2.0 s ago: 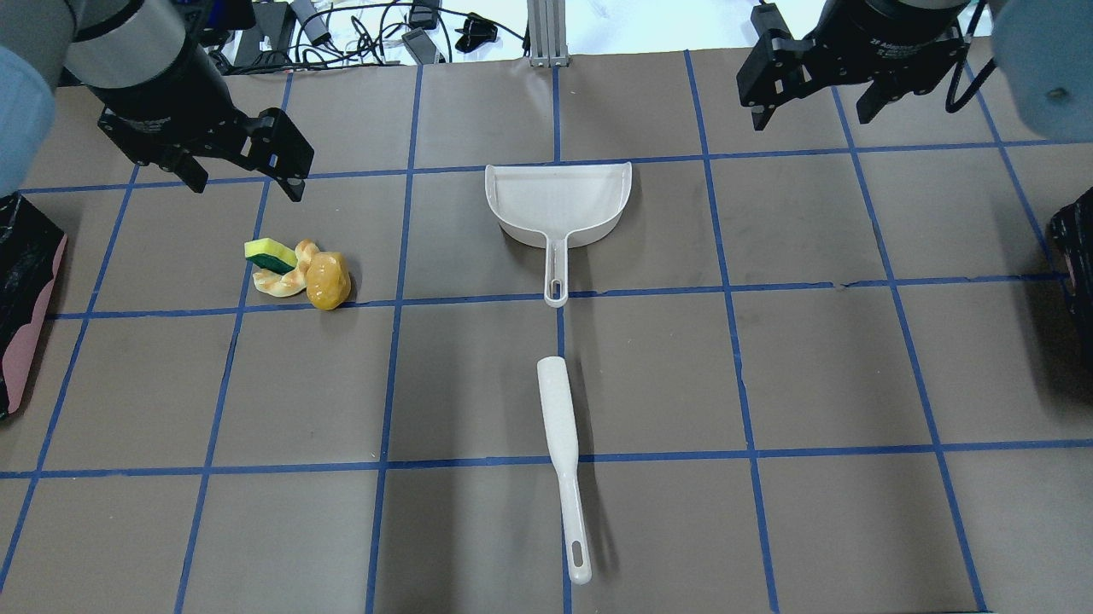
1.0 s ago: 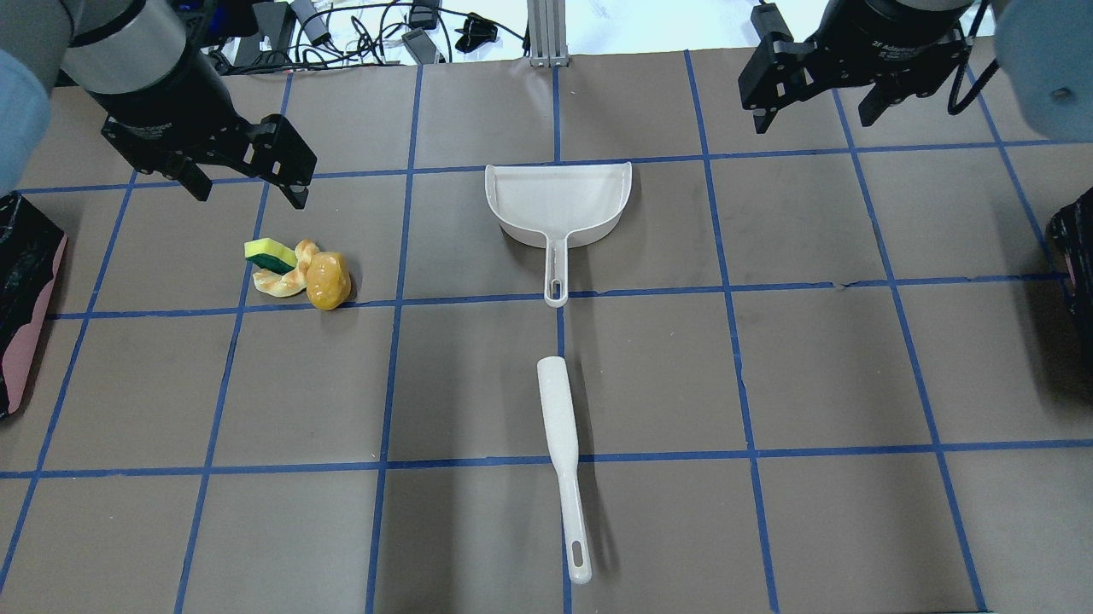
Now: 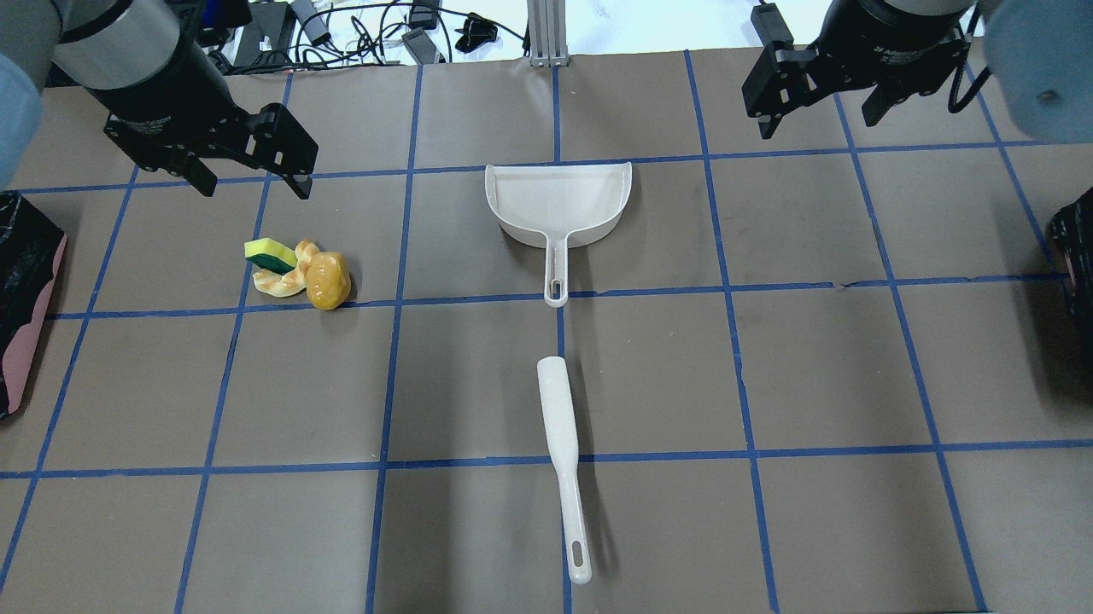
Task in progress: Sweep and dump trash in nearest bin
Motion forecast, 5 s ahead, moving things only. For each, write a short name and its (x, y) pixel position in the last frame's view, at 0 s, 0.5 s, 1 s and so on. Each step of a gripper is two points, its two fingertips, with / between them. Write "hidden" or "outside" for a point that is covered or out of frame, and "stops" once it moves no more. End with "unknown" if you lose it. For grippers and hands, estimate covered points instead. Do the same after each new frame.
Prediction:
robot's left gripper: (218, 190)/(305, 192) (217, 195)/(305, 193) (226, 175)/(310, 173) (270, 138)/(345, 137) (377, 136)/(446, 134) (470, 172)/(533, 172) (519, 227)/(581, 232) (523, 259)/(582, 267) (529, 274)/(578, 281) (533, 283)/(572, 289) (542, 283)/(565, 286)
robot's right gripper: (767, 129)/(863, 118) (762, 143)/(857, 133) (744, 204)/(834, 195) (671, 304)/(755, 302) (623, 373)/(703, 365) (574, 436)/(648, 424) (551, 492)/(619, 473) (548, 527)/(613, 507) (546, 534)/(601, 518) (558, 529)/(589, 520) (563, 526)/(583, 521)

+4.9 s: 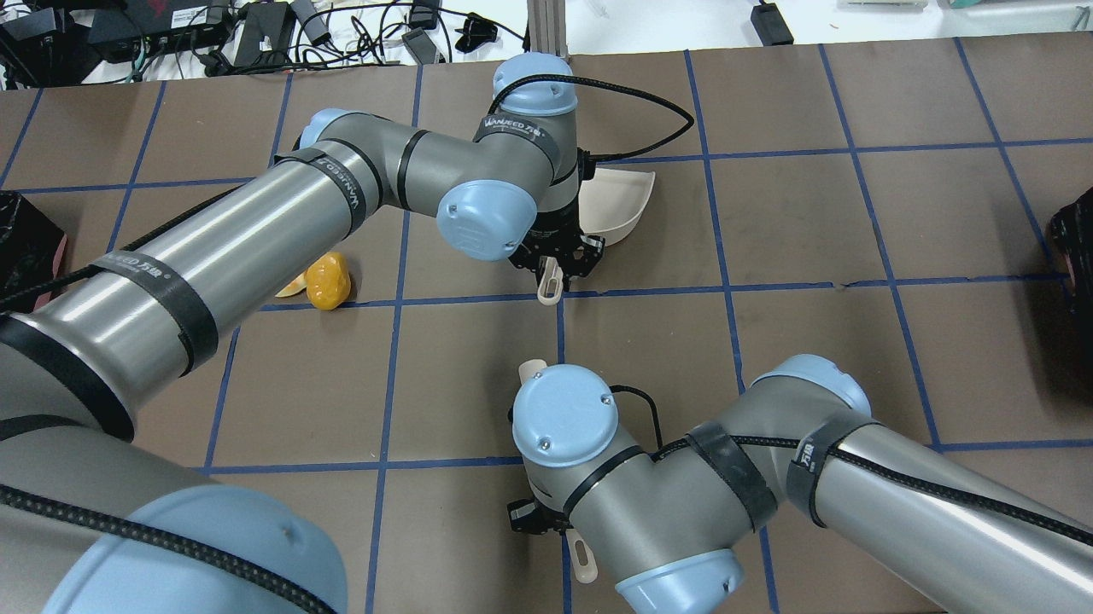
white dustpan: (574, 210) (569, 169) (474, 90) (335, 86) (198, 129) (119, 199) (135, 247) (153, 271) (168, 291) (174, 287) (181, 283)
white hand brush: (557, 462) (555, 455) (557, 430) (554, 363) (531, 279) (488, 225) (454, 224) (421, 241) (391, 259) (368, 275) (345, 292)
robot's left gripper: (542, 285)/(564, 288) (536, 249)/(558, 252) (419, 170)/(442, 176) (246, 150)/(266, 161) (70, 179)/(82, 195) outside outside (33, 266)/(24, 285) (49, 268)/(40, 287) (61, 263)/(53, 281) (63, 262)/(54, 281)
robot's right gripper: (564, 527)/(583, 522) (561, 520)/(580, 515) (563, 498)/(583, 493) (559, 434)/(580, 430) (535, 356)/(556, 353) (494, 304)/(513, 302) (447, 299)/(466, 299) (402, 314)/(420, 316) (374, 320)/(391, 323) (342, 332)/(359, 336) (312, 350)/(329, 354)

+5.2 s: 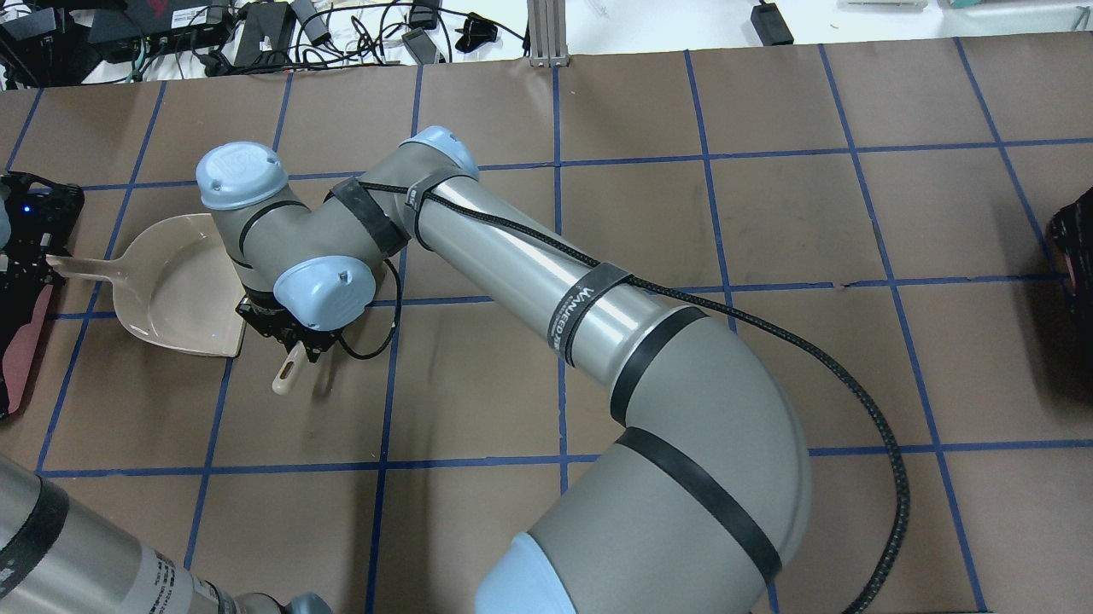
white dustpan: (179, 283) (179, 283) (179, 283) (179, 283) (179, 283) (179, 283) (175, 279) (156, 261) (103, 223) (5, 201) hidden
white hand brush: (336, 297) (313, 291) (284, 289) (252, 295) (208, 304) (186, 308) (204, 305) (262, 285) (372, 267) (482, 311) (545, 392)
yellow-green sponge: hidden hidden hidden hidden hidden hidden hidden (157, 213) (102, 184) hidden hidden
pale croissant: hidden hidden hidden hidden hidden (207, 249) hidden (181, 234) (132, 201) (7, 174) hidden
orange-brown potato: hidden hidden hidden hidden hidden hidden hidden (147, 264) (101, 241) (0, 244) hidden
robot's left gripper: (62, 263)/(54, 282) (61, 263)/(53, 282) (61, 263)/(53, 282) (61, 263)/(53, 282) (61, 263)/(53, 281) (61, 262)/(53, 281) (58, 259)/(50, 278) (37, 242)/(30, 262) outside outside outside
robot's right gripper: (300, 352)/(316, 357) (274, 344)/(291, 350) (246, 341)/(263, 346) (207, 348)/(225, 354) (161, 351)/(180, 358) (133, 354)/(153, 361) (161, 357)/(181, 363) (227, 340)/(247, 345) (348, 335)/(369, 339) (472, 390)/(493, 391) (544, 468)/(565, 468)

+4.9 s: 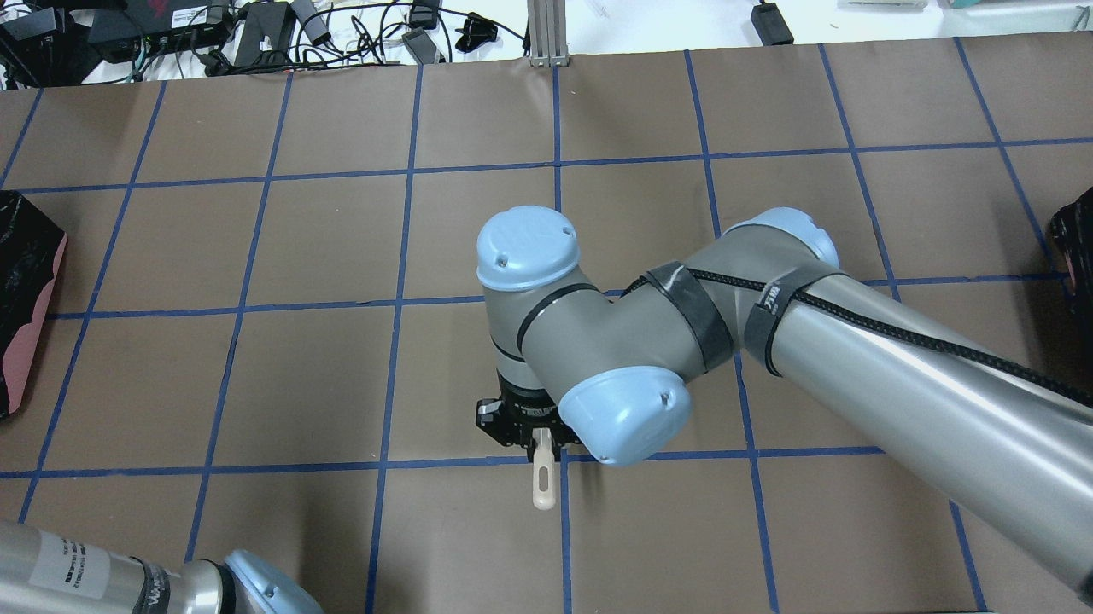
white dustpan: hidden hidden hidden hidden hidden hidden hidden hidden (89, 51) (134, 41) (187, 35)
white hand brush: (540, 380) (564, 438) (560, 468) (559, 483) (558, 487) (557, 489) stops
robot's left gripper: outside outside outside outside outside outside outside outside outside outside (57, 92)/(83, 109)
robot's right gripper: (532, 453)/(553, 453) (567, 510)/(589, 510) (563, 531)/(584, 530) (562, 544)/(584, 542) (564, 547)/(585, 545) (564, 549)/(585, 547) (561, 550)/(584, 547) (550, 548)/(599, 542) (544, 545)/(601, 539) (537, 530)/(597, 523) (522, 481)/(598, 470)

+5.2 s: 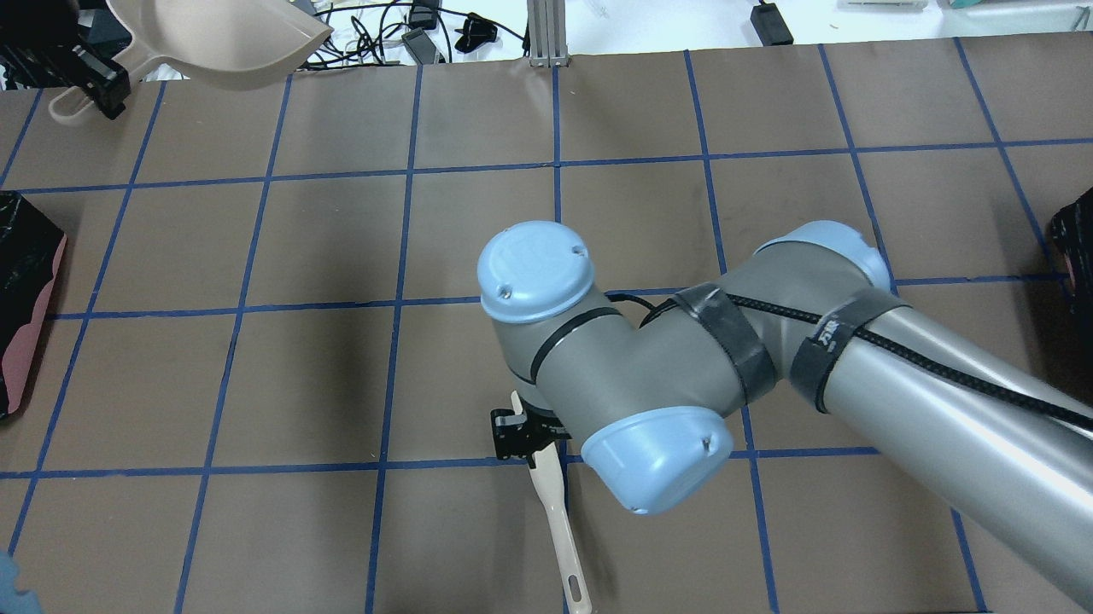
white dustpan: (203, 34) (266, 37) (347, 71) (415, 114) (479, 159) (542, 204) (565, 224) (569, 232) stops
robot's left gripper: (89, 95)/(115, 111) (172, 107)/(199, 119) (278, 151)/(306, 157) (380, 200)/(407, 203) (462, 240)/(486, 243) (515, 275)/(538, 277) (533, 301)/(556, 304) (538, 306)/(562, 308) (526, 296)/(588, 297) (458, 231)/(525, 231) (326, 154)/(399, 153)
robot's right gripper: (537, 461)/(615, 447) (624, 394)/(705, 378) (720, 307)/(804, 294) (786, 244)/(873, 232) (778, 222)/(868, 211) (748, 233)/(837, 221) (747, 214)/(838, 201) (749, 199)/(844, 190) (734, 192)/(827, 185) stops

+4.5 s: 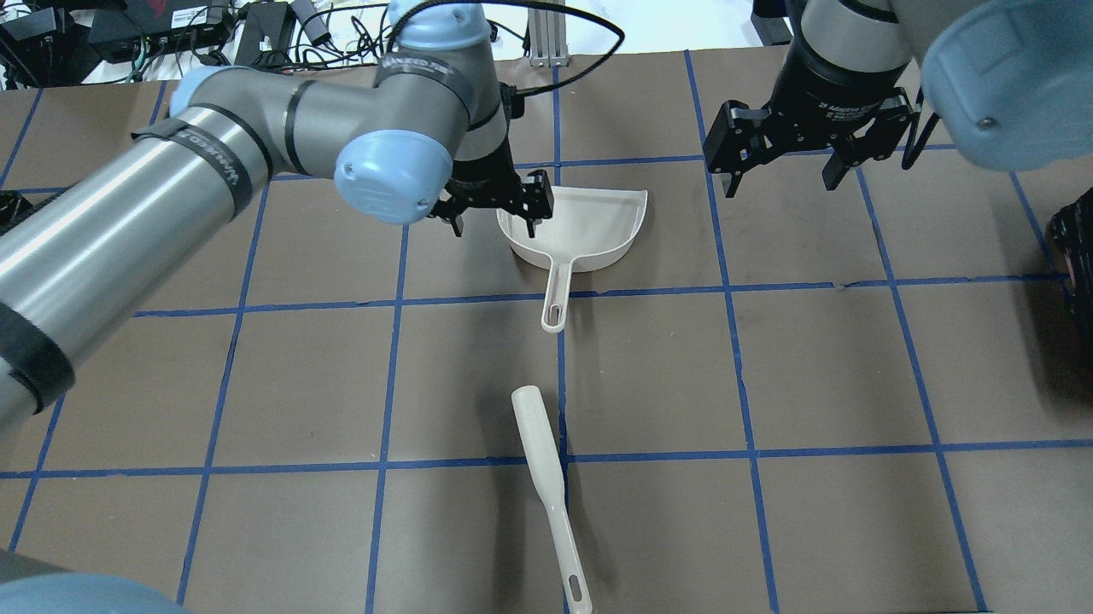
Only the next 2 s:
robot's left gripper: (463, 235)/(530, 236) (333, 157)/(406, 157) (223, 129)/(306, 127) (187, 143)/(273, 149) (190, 150)/(275, 155)

